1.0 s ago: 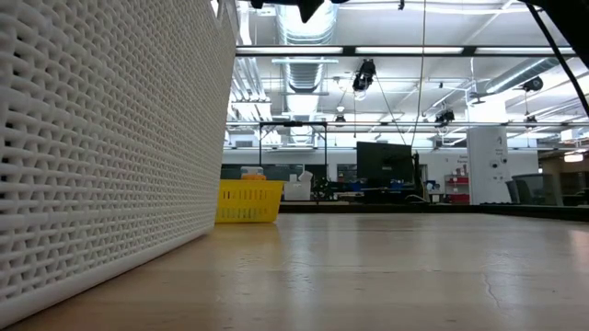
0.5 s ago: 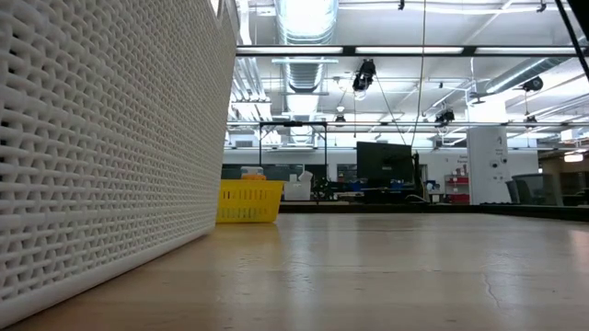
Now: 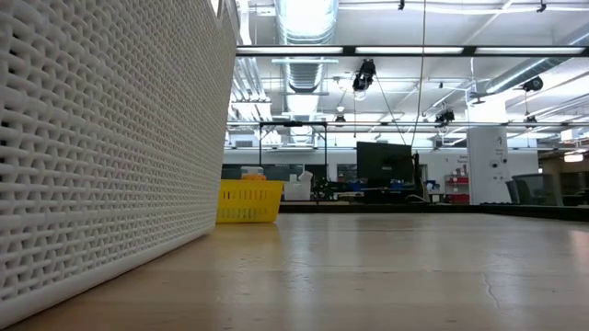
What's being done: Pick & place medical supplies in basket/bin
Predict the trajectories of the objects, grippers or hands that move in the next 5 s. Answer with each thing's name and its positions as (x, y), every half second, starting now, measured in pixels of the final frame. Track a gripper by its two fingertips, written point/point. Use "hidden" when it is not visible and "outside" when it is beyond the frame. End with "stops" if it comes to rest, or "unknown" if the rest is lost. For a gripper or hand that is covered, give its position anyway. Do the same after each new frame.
robot's right gripper: outside outside outside outside (473, 9)/(473, 9) (484, 10)/(484, 10) (479, 31)/(479, 31) (474, 51)/(474, 51) (476, 75)/(476, 75) stops

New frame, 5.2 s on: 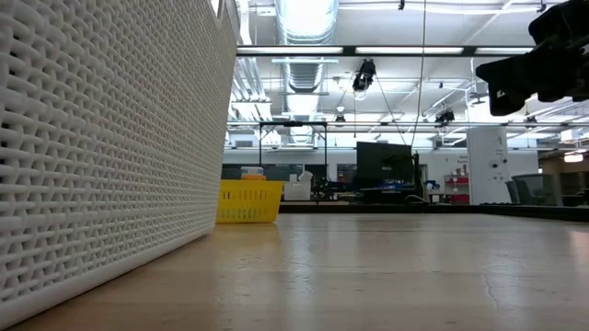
robot's left gripper: (123, 137)/(127, 126) (130, 128)/(131, 114) (144, 95)/(142, 79) (159, 103)/(155, 88) (161, 107)/(156, 87) (162, 104)/(152, 85) stops

